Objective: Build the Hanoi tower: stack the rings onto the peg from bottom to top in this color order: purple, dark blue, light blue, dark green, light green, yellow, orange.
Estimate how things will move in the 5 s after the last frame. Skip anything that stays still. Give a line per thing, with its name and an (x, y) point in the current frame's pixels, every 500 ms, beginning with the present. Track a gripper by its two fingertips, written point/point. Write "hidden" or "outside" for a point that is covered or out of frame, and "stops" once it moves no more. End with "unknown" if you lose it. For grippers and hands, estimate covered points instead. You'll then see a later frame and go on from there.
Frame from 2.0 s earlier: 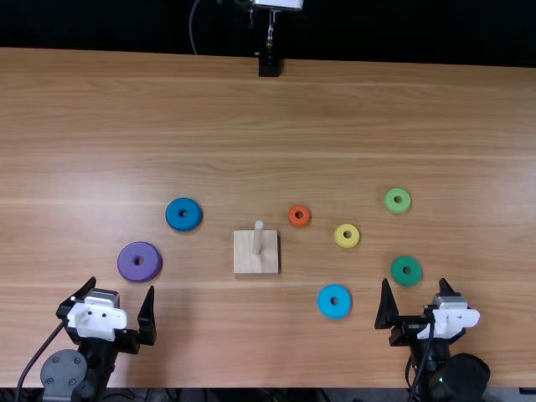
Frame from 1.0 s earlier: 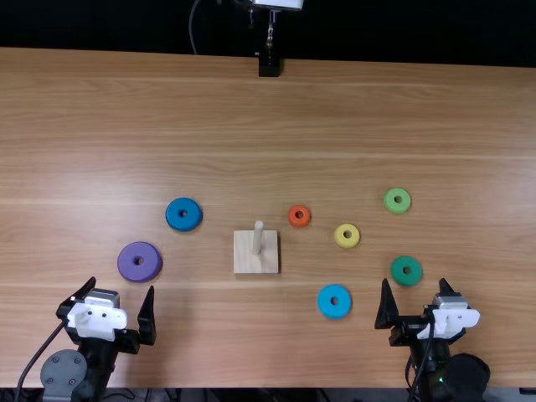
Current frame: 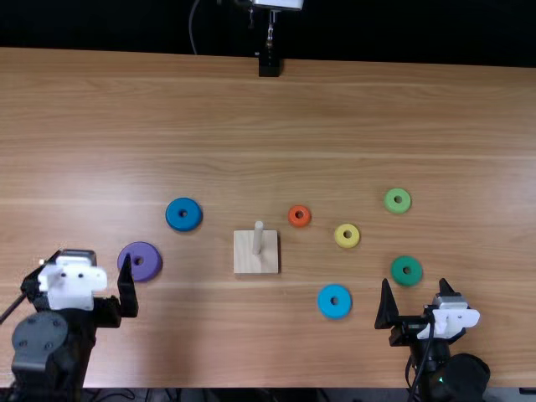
robot's left gripper: (64, 253)/(128, 255) (83, 247)/(143, 252) (89, 241)/(147, 246) (99, 261)/(152, 268) (112, 268)/(163, 274) (119, 267)/(168, 273) (110, 249)/(159, 256) (108, 244)/(157, 251) (109, 252)/(158, 259) (111, 255)/(159, 262) (115, 256)/(163, 263)

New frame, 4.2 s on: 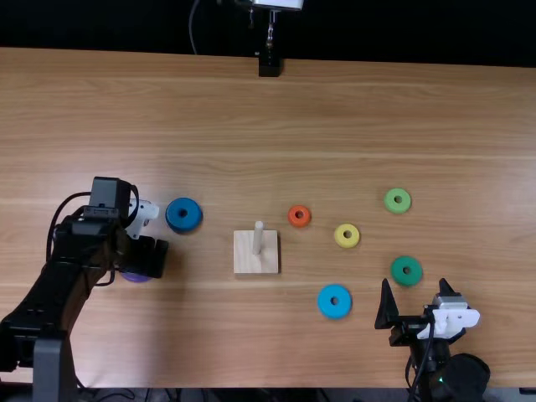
purple ring: (140, 262) (140, 262) (140, 262) (139, 262) (136, 262) (131, 259) hidden hidden hidden (235, 230) (247, 225)
robot's left gripper: (110, 254)/(159, 261) (113, 256)/(160, 262) (116, 258)/(163, 265) (116, 259)/(163, 265) (117, 255)/(156, 266) (107, 256)/(147, 272) (131, 240)/(175, 256) (154, 229)/(201, 246) (193, 217)/(238, 236) (221, 222)/(265, 243) (230, 211)/(275, 230)

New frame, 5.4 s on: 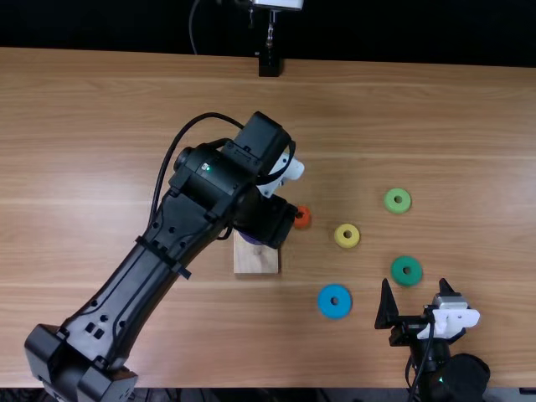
purple ring: (258, 223) (259, 224) (259, 224) (256, 231) (255, 241) (255, 249) stops
robot's left gripper: (240, 210)/(283, 230) (242, 211)/(285, 231) (242, 211)/(285, 231) (239, 218)/(282, 236) (240, 220)/(286, 239) (233, 221)/(283, 241) (214, 184)/(268, 198) (164, 141)/(220, 163) (156, 181)/(206, 199) (162, 190)/(209, 206) (156, 194)/(203, 208)

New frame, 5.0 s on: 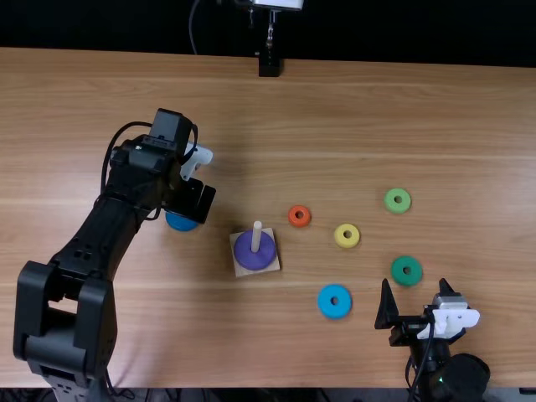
dark blue ring: (183, 214) (183, 214) (183, 214) (183, 214) (182, 215) (181, 216) (180, 216) hidden hidden hidden (196, 203)
robot's left gripper: (156, 194)/(203, 208) (157, 202)/(202, 216) (157, 207)/(202, 221) (158, 207)/(202, 221) (170, 197)/(198, 205) (164, 198)/(202, 210) (159, 206)/(202, 220) (160, 219)/(193, 230) (160, 217)/(192, 228) (153, 208)/(188, 219) (164, 205)/(201, 220)

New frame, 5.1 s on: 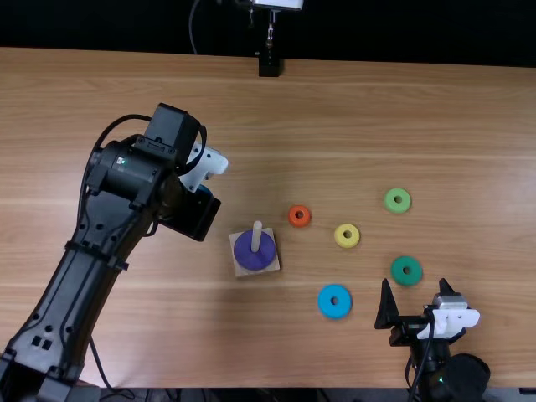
dark blue ring: (196, 203) (220, 209) (236, 220) (248, 220) (256, 220) (260, 223) hidden (255, 247) stops
robot's left gripper: (169, 205)/(206, 221) (192, 212)/(229, 230) (210, 223)/(245, 245) (223, 219)/(258, 240) (232, 220)/(266, 242) (236, 223)/(270, 245) (233, 223)/(273, 248) (227, 217)/(272, 244) (183, 129)/(240, 154) (86, 159)/(152, 168) (55, 224)/(122, 225)

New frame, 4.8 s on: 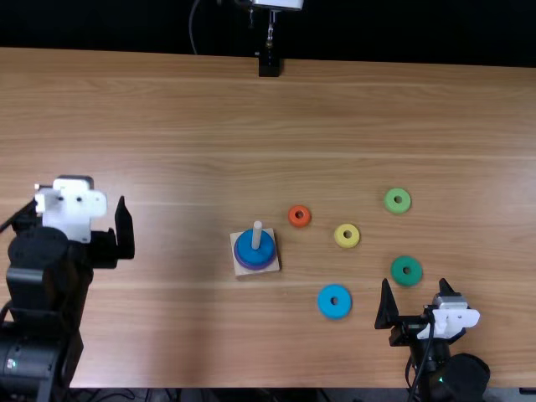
robot's left gripper: (54, 195)/(122, 197) (59, 260)/(122, 259) (68, 277)/(126, 275) (70, 276)/(129, 274) (71, 281)/(129, 280) stops
robot's right gripper: (384, 280)/(439, 279) (384, 280)/(439, 279) (384, 280)/(439, 279) (384, 280)/(439, 278) (384, 280)/(439, 279) (384, 280)/(439, 279) (384, 280)/(439, 279) (384, 280)/(439, 279) (383, 277)/(439, 274) (388, 246)/(450, 237) (325, 257)/(377, 235)

